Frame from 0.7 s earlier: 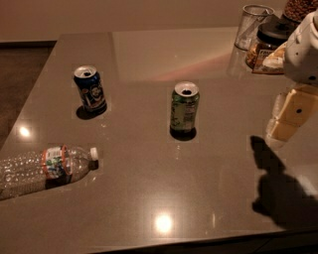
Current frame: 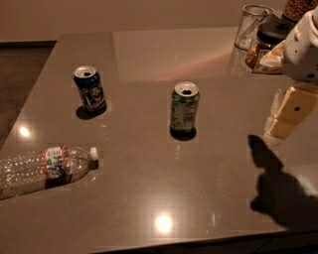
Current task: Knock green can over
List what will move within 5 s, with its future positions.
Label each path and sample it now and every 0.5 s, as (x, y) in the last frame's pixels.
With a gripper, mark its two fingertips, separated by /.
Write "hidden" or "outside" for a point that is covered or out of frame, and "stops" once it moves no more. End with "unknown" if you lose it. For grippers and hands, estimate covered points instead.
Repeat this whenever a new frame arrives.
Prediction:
green soda can: (184, 108) (184, 108) (184, 108) (184, 108) (184, 108) (183, 109) (185, 105) (188, 102) (190, 110) (189, 116) (181, 115)
robot gripper: (271, 142)/(262, 61) (245, 134)/(242, 63) (220, 126)/(222, 65) (202, 129)/(205, 71) (190, 129)/(195, 79) (181, 123)/(186, 88) (180, 113)/(184, 87) (183, 111)/(185, 85) (187, 121)/(187, 94) (187, 128)/(184, 100) (179, 129)/(176, 101)

